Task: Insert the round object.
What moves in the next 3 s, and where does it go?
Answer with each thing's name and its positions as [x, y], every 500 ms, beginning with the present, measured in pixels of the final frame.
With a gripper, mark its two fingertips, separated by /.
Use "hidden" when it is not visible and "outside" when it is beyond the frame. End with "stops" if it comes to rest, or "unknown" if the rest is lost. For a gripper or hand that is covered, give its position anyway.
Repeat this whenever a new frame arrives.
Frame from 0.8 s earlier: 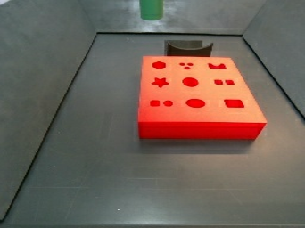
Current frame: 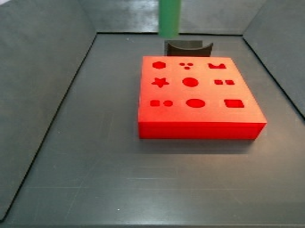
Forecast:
green cylinder: [169, 16] [185, 24] [202, 27] [207, 42] [202, 55] [196, 59] [192, 63]
gripper: outside [198, 8]/[175, 10] [212, 17]/[190, 18] [218, 35]/[198, 36] [211, 50]/[192, 50] [205, 54]/[186, 54] [201, 60]/[183, 59]

